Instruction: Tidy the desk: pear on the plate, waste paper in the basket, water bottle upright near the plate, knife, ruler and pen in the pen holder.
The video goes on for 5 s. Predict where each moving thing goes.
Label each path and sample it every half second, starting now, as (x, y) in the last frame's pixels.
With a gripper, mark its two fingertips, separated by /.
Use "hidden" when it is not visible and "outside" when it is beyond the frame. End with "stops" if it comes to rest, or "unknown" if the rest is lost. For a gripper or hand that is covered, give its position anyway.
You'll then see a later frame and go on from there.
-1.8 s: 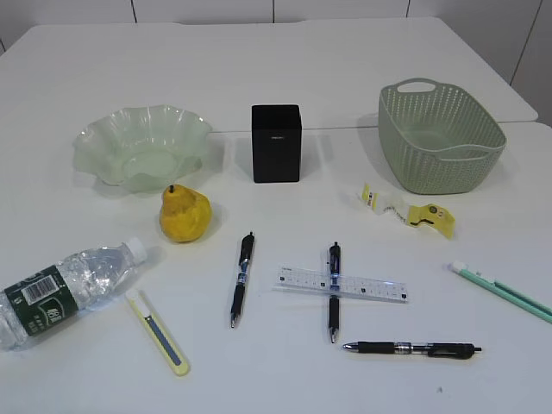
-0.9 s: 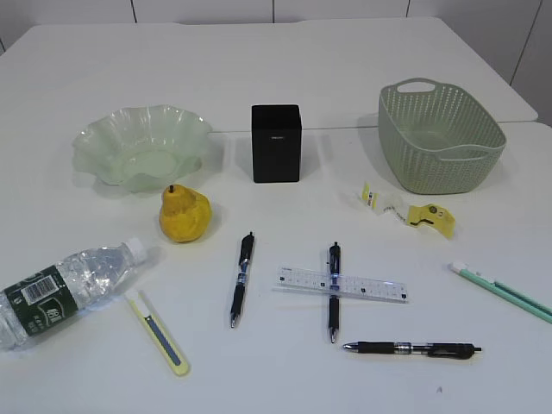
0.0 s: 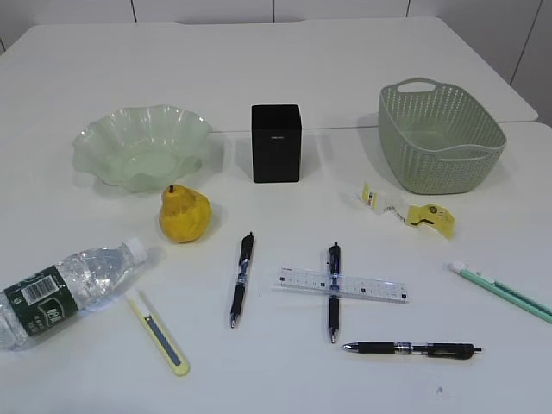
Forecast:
robot's left gripper: outside outside outside outside outside/(36, 122) (96, 127)/(130, 141) (132, 165)/(164, 177) (157, 183)/(193, 194) (169, 192)/(203, 202) (175, 192)/(210, 202) (176, 190)/(211, 200)

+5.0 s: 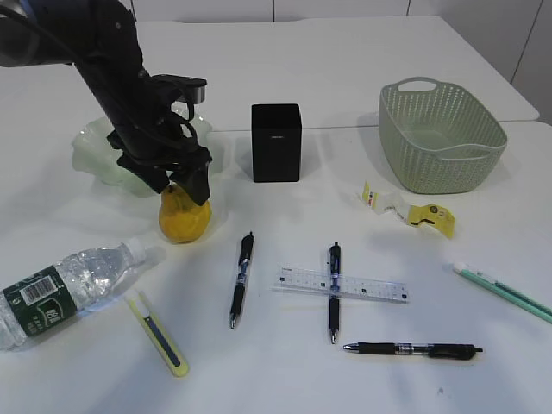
yellow pear: (185, 214) (185, 215) (188, 216) (187, 217) (187, 219) (182, 208) (175, 190) (167, 172) (155, 125) (141, 59) (131, 39)
robot's left gripper: (176, 190)/(210, 200) (175, 204)/(209, 214) (177, 205)/(208, 214) (180, 204)/(203, 211) (182, 205)/(197, 210) (170, 215)/(185, 220) (165, 216)/(180, 221) (156, 181)/(172, 187) (148, 98)/(166, 104) (125, 44)/(146, 51) (112, 17)/(133, 25)

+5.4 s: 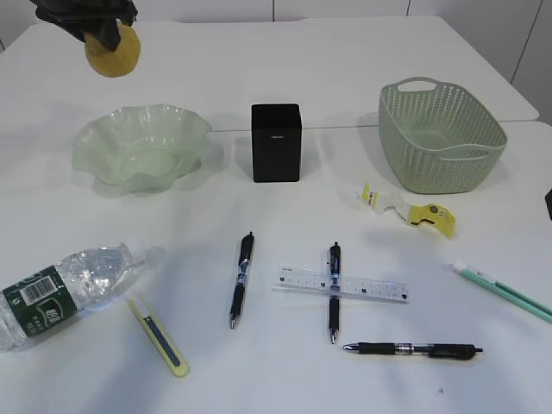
yellow pear: (112, 48) (128, 104) (141, 135) (145, 148) (145, 153) stops
robot's left gripper: (96, 34)/(117, 40) (117, 94)/(136, 97) (134, 128)/(152, 130) (137, 140)/(155, 142) (137, 149)/(155, 151) (136, 147)/(155, 150) (133, 144)/(162, 147) (128, 128)/(158, 132) (105, 92)/(138, 96) (86, 85)/(121, 90) (33, 7)/(73, 13)

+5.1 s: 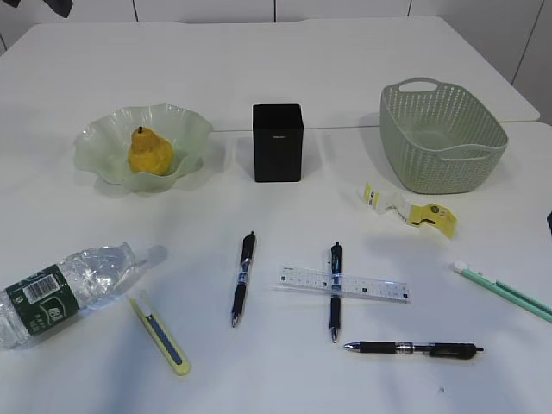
robot's left gripper: outside/(68, 6) (12, 73)/(53, 78) outside outside outside outside outside outside stops
robot's right gripper: outside outside outside outside (514, 191)/outside (464, 193)/(511, 186) (434, 189)/(473, 179) (422, 195)/(454, 179) (419, 196)/(443, 175) (406, 210)/(426, 188) (393, 214)/(412, 190)

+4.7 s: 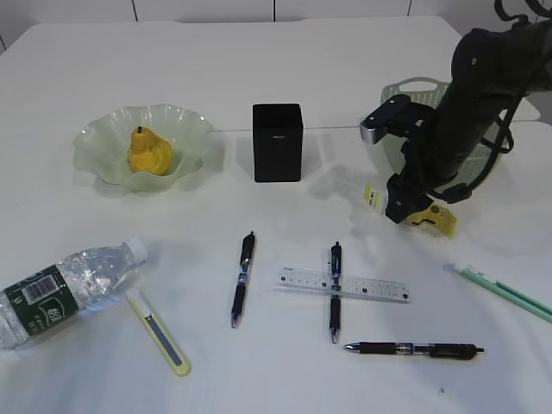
yellow and white waste paper: (410, 212) (410, 212) (410, 212) (410, 212) (406, 213) (402, 211) (391, 187) (385, 104) (424, 65) (451, 75) (454, 102)
robot's right gripper: (396, 218)/(415, 195) (394, 222)/(413, 198) (396, 226)/(414, 202) (399, 227)/(410, 211) (404, 219)/(405, 217) (403, 220)/(404, 219) (396, 196)/(397, 196) (379, 110)/(379, 110) (426, 60)/(427, 60) (454, 75)/(455, 75) (463, 107)/(463, 107)

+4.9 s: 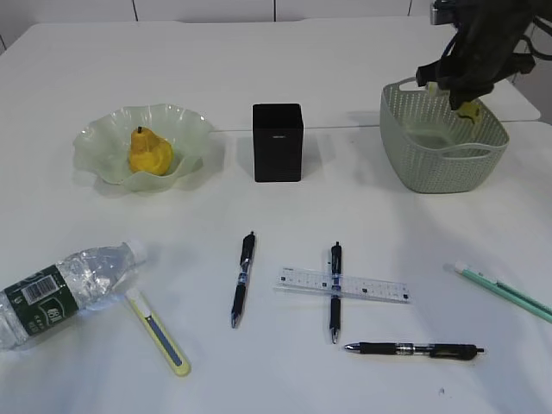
yellow and white waste paper: (454, 100) (456, 112) (443, 139) (439, 148) stops
robot's right gripper: (459, 103)/(459, 103) (455, 113)/(458, 113) (438, 111)/(464, 110) (460, 72)/(490, 71) outside (542, 44)/outside outside outside outside outside outside

